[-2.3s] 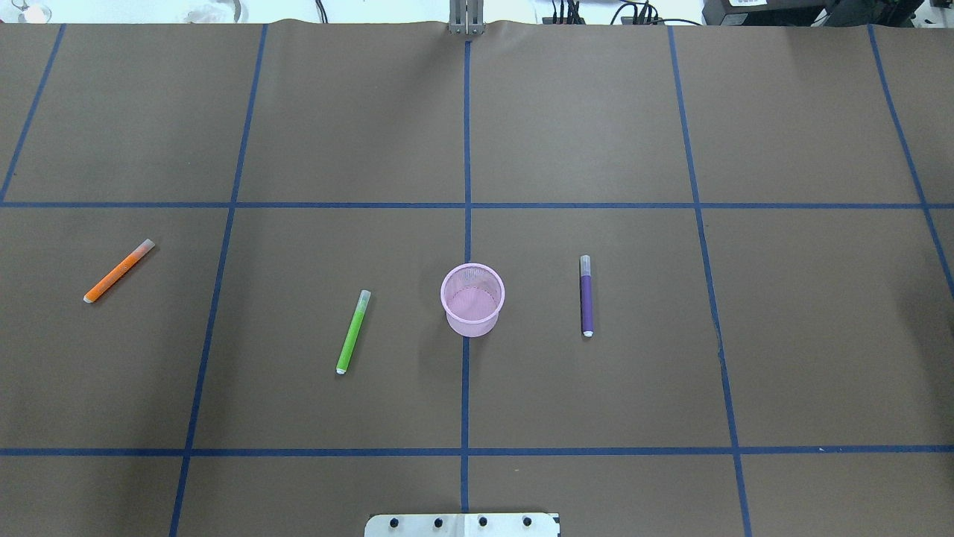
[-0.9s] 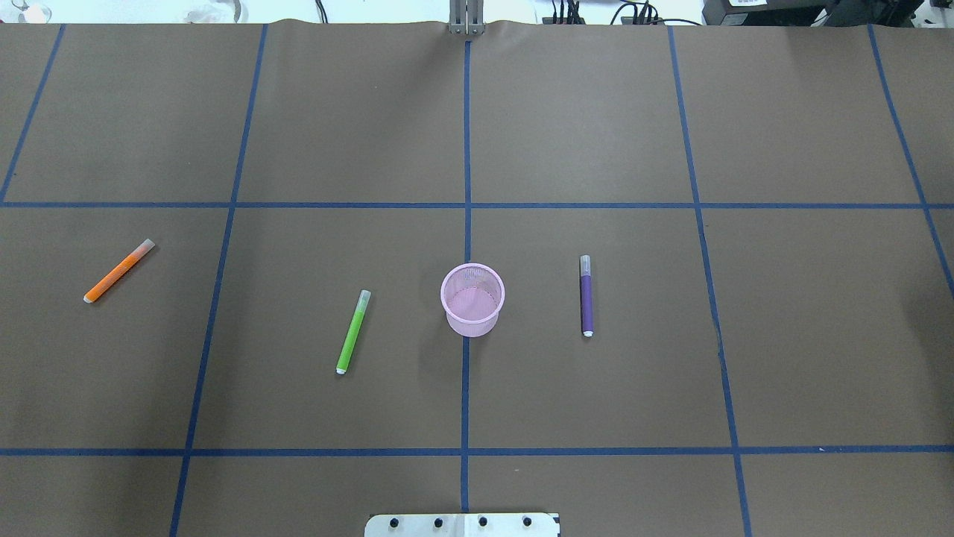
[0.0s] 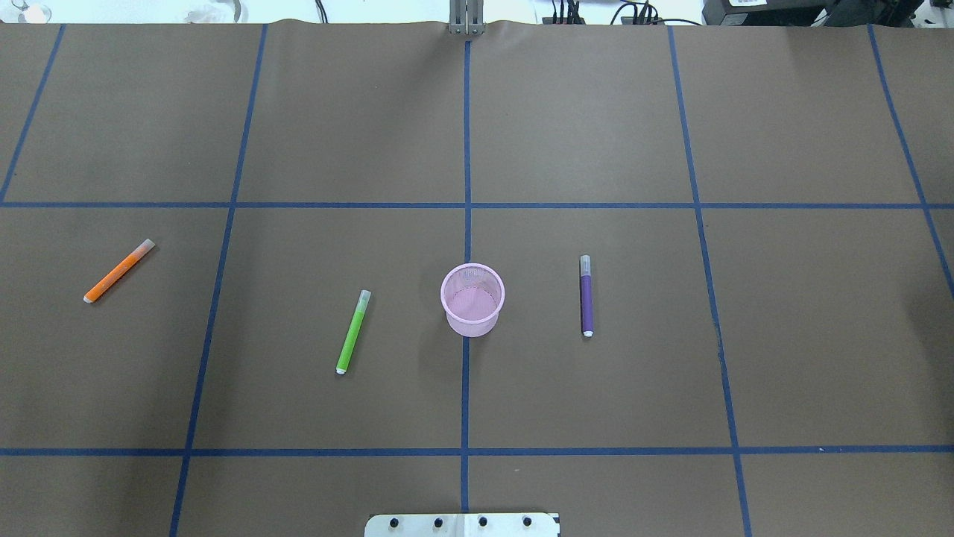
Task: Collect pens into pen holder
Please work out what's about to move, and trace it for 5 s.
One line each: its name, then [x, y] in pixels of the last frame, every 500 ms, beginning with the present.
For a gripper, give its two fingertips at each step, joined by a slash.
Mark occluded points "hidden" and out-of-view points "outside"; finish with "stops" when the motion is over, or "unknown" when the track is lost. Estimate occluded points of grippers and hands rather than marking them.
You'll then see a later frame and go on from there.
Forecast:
yellow pen: hidden hidden hidden hidden [878, 189] [806, 181] [700, 168] [606, 176] [527, 208] [483, 248] [475, 254]
robot's left gripper: outside outside outside outside outside outside outside outside outside outside outside/[27, 168]
robot's right gripper: outside outside outside [924, 219]/[934, 220] [891, 184]/[900, 185] [796, 161]/[806, 160] [683, 153]/[693, 151] [581, 158]/[592, 156] [503, 207]/[515, 204] [477, 242]/[488, 239] [470, 243]/[481, 240]

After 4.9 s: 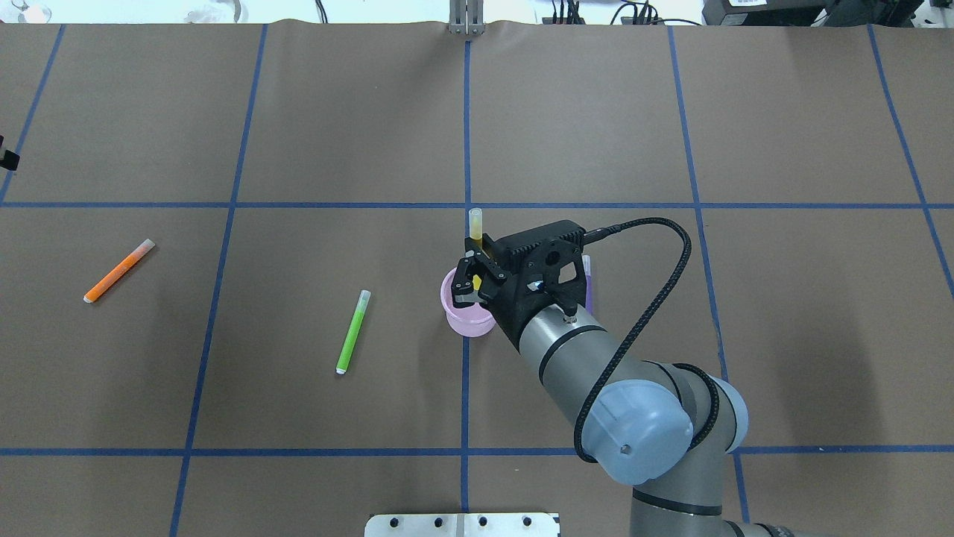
yellow pen: [475, 252] [474, 258] [474, 263] [471, 277] [468, 288] stops
robot's left gripper: outside/[13, 164] [3, 172]/[59, 180] [60, 195]/[114, 202] [137, 224]/[194, 228] [145, 246]/[200, 254] [101, 256]/[149, 280] [90, 237]/[134, 265] [95, 229]/[136, 254] [109, 227]/[145, 248] [113, 231]/[144, 249] [115, 232]/[144, 248]
robot's right gripper: [469, 243]/[481, 240] [469, 246]/[480, 243] [469, 254]/[480, 251] [459, 259]/[493, 249] [440, 245]/[504, 229] [478, 204]/[541, 193] [586, 161]/[643, 156] [704, 161]/[758, 158] [756, 174]/[808, 168] stops

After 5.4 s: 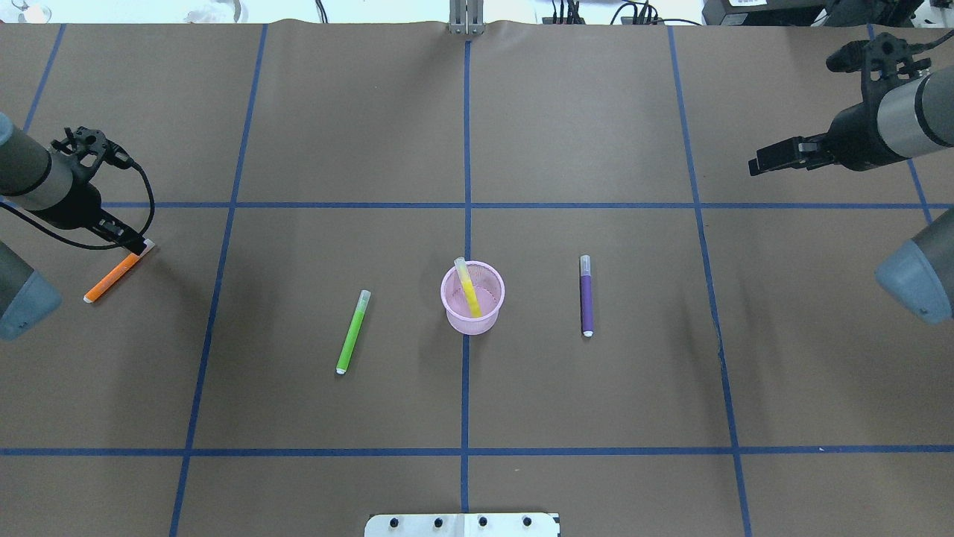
orange pen: [119, 272] [119, 272] [119, 272] [119, 271] [119, 271] [118, 270] [120, 271] [150, 267] [242, 256] [334, 245] [424, 235]
robot's left gripper: [114, 233]/[143, 250] [116, 234]/[144, 250] [120, 240]/[148, 256] [121, 243]/[148, 258] [123, 246]/[145, 258] [128, 251]/[141, 258] [131, 253]/[138, 257] [159, 249]/[166, 253] [254, 220]/[263, 222] [361, 198]/[371, 200] [424, 211]/[435, 213]
robot's right gripper: [751, 169]/[803, 163] [751, 169]/[803, 164] [751, 169]/[803, 163] [752, 169]/[804, 163] [752, 169]/[804, 163] [756, 164]/[808, 159] [761, 159]/[813, 155] [764, 155]/[817, 152] [766, 154]/[818, 150] [765, 154]/[818, 151] [757, 147]/[809, 148]

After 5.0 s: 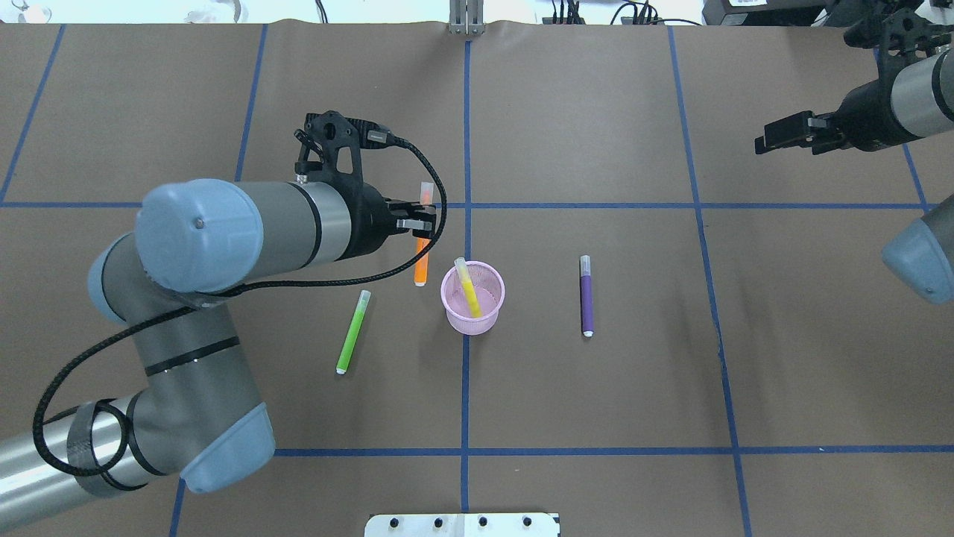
orange pen: [423, 234] [464, 259] [475, 260] [474, 281] stops
robot's left gripper: [423, 210]/[434, 212] [466, 236]/[476, 239] [475, 237]/[485, 240] [474, 238]/[492, 244] [463, 225]/[520, 243] [419, 222]/[474, 232] [297, 210]/[345, 216] [231, 202]/[277, 204] [223, 203]/[269, 205] stops
robot's right gripper: [757, 147]/[809, 148] [750, 147]/[803, 148] [748, 146]/[800, 147] [745, 147]/[797, 148] [699, 155]/[751, 162] [613, 203]/[665, 215] [582, 251]/[632, 266] [566, 259]/[613, 272] [566, 268]/[610, 274] [570, 274]/[605, 277] [569, 278]/[604, 281]

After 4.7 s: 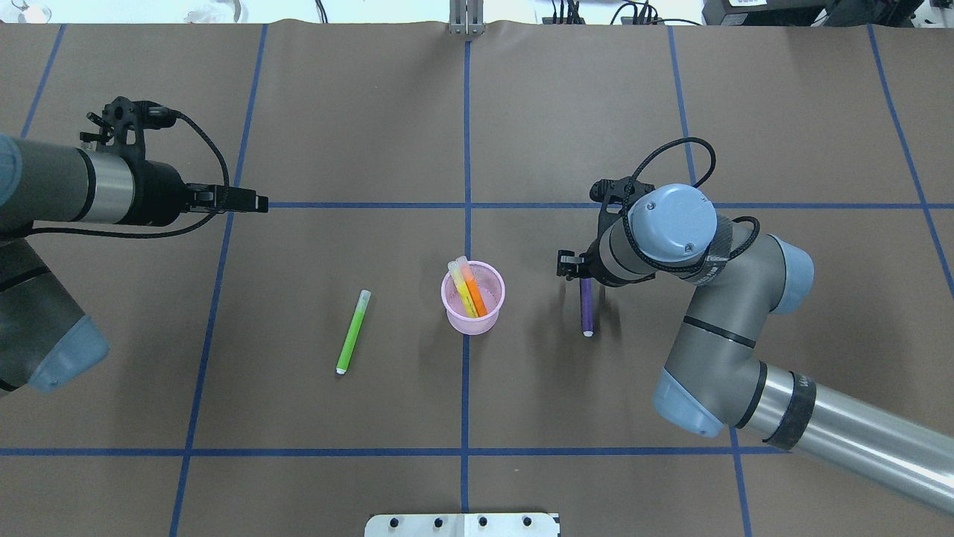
purple pen: [586, 295] [586, 295] [586, 295] [586, 295] [584, 283] [580, 268] [558, 238] [521, 252] [490, 263] stops
robot's right gripper: [569, 275]/[605, 278] [569, 279]/[604, 282] [571, 280]/[604, 283] [574, 282]/[600, 284] [581, 282]/[590, 282] [577, 255]/[587, 256] [554, 222]/[565, 223] [510, 228]/[521, 229] [487, 257]/[499, 257] [485, 251]/[496, 251] [485, 246]/[496, 246]

